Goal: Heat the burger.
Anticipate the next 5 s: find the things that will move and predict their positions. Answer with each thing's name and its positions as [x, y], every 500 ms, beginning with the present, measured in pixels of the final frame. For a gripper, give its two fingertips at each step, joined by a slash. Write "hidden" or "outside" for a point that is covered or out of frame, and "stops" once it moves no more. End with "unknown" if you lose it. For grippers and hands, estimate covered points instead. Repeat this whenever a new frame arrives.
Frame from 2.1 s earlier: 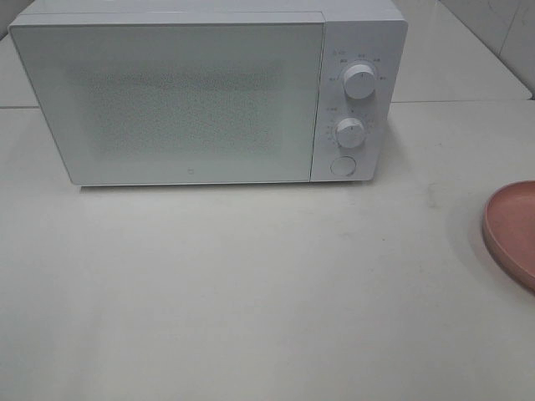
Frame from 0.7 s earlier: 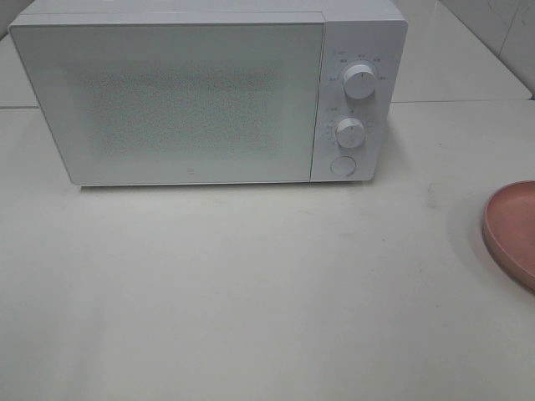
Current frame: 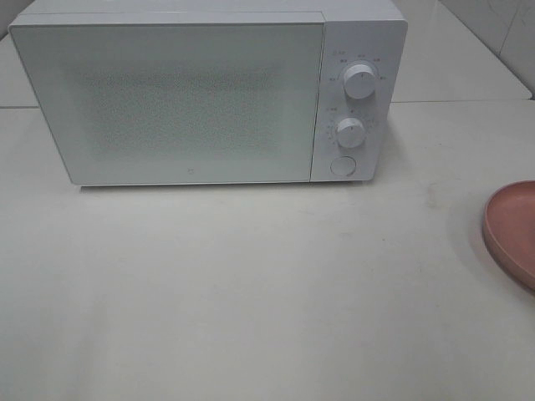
black robot gripper: outside outside outside [512, 134]/[533, 134] [470, 169]/[486, 164] [428, 199]/[438, 191] [385, 209]/[392, 207] [362, 211]/[369, 212] [370, 208]/[375, 212] [378, 207]/[381, 212] [379, 209]/[381, 215]

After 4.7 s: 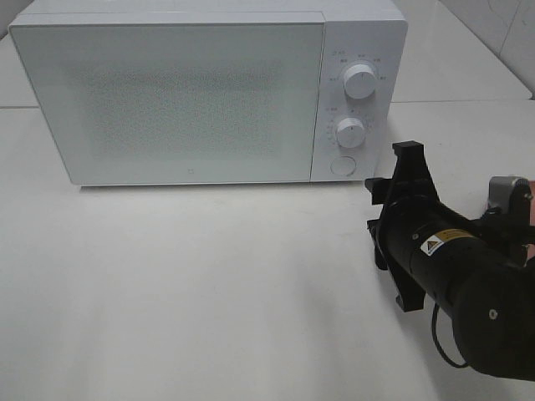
white microwave door: [174, 102] [174, 102] [174, 102] [174, 102] [174, 102] [174, 102] [174, 102] [171, 120] [144, 156] [122, 176] [119, 179]
black robot gripper: [380, 207]/[381, 213] [379, 211]/[380, 216] [368, 206]/[369, 211] [358, 180]/[359, 185] [347, 173]/[348, 178] [343, 167]/[344, 172] [344, 164]/[344, 169] [342, 163]/[342, 168] [340, 163]/[341, 168] [342, 161]/[343, 166] [345, 162]/[345, 167]

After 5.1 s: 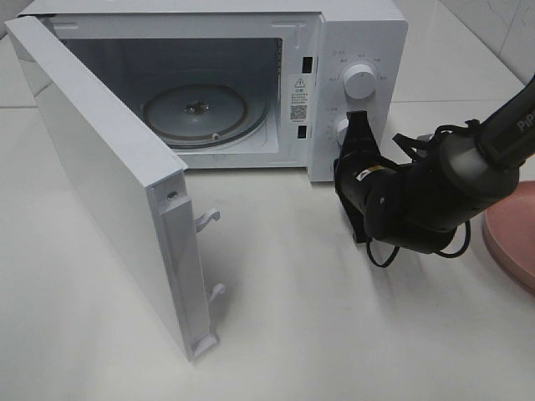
black robot gripper: [345, 163]/[346, 168] [346, 178]/[349, 183] [332, 201]/[335, 206] [318, 245]/[324, 248] [378, 256]/[393, 257] [417, 236]/[457, 234] [456, 215]/[521, 210] [459, 219]/[533, 210] [453, 228]/[532, 215] [444, 239]/[518, 227] [445, 244]/[513, 234]

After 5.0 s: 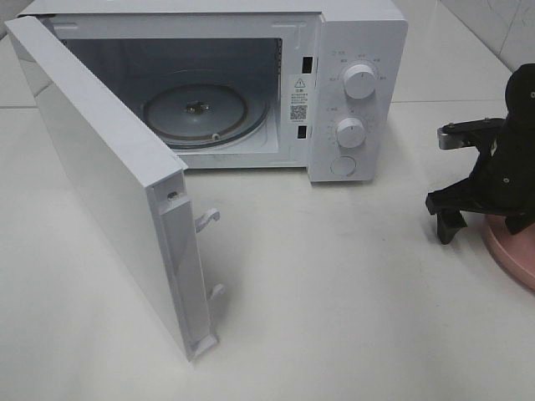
pink plate: [533, 239] [533, 239] [533, 239] [533, 239] [533, 244] [533, 244] [533, 241] [533, 237] [533, 233] [518, 231] [490, 233]
burger: hidden hidden hidden hidden hidden hidden hidden hidden hidden [532, 192] [501, 188]
black robot gripper: [445, 244]/[513, 234] [464, 247]/[509, 238] [483, 249]/[506, 243] [502, 259]/[511, 252] [501, 273]/[509, 267] [517, 282]/[525, 275] [527, 288]/[531, 280] [533, 295]/[533, 286] [533, 300]/[533, 290] stops

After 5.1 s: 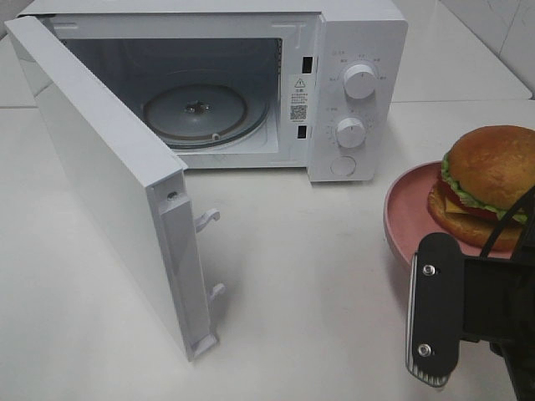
pink plate: [485, 234] [440, 234] [400, 231] [361, 228] [343, 226] [295, 224] [275, 197] [265, 183] [253, 172] [235, 162] [219, 151]
burger: [493, 188] [434, 179] [388, 175] [343, 171] [320, 175] [273, 177] [257, 152] [252, 141] [243, 132] [226, 125] [208, 119]
black robot gripper: [533, 304]/[533, 292] [506, 295]/[507, 283] [473, 286]/[474, 274] [441, 277]/[442, 266] [425, 272]/[425, 261] [373, 261]/[374, 251] [344, 229]/[344, 220] [327, 210]/[328, 202] [311, 194]/[312, 186] [290, 180]/[290, 172] [269, 166]/[270, 158]

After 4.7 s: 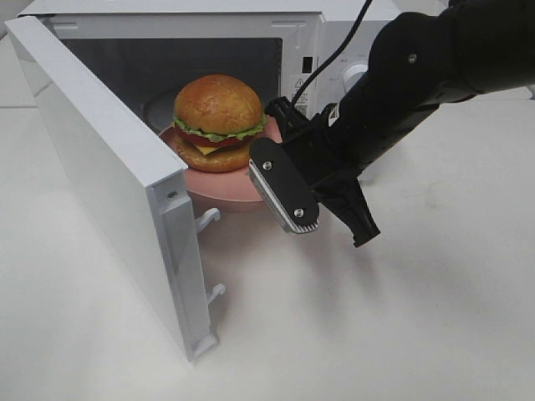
pink plate: [228, 159] [215, 148] [203, 136] [195, 124] [199, 118] [201, 114] [199, 106] stops
burger: [218, 123] [204, 117] [193, 106] [190, 87] [194, 85] [198, 80] [199, 74] stops
black robot gripper: [281, 175]/[282, 167] [263, 161]/[264, 153] [248, 147]/[249, 139] [237, 134]/[238, 127] [236, 128]/[236, 121] [235, 124]/[235, 117] [231, 117]/[232, 109] [229, 119]/[229, 106] [234, 132]/[232, 102] [240, 147]/[235, 96] [252, 163]/[247, 98]

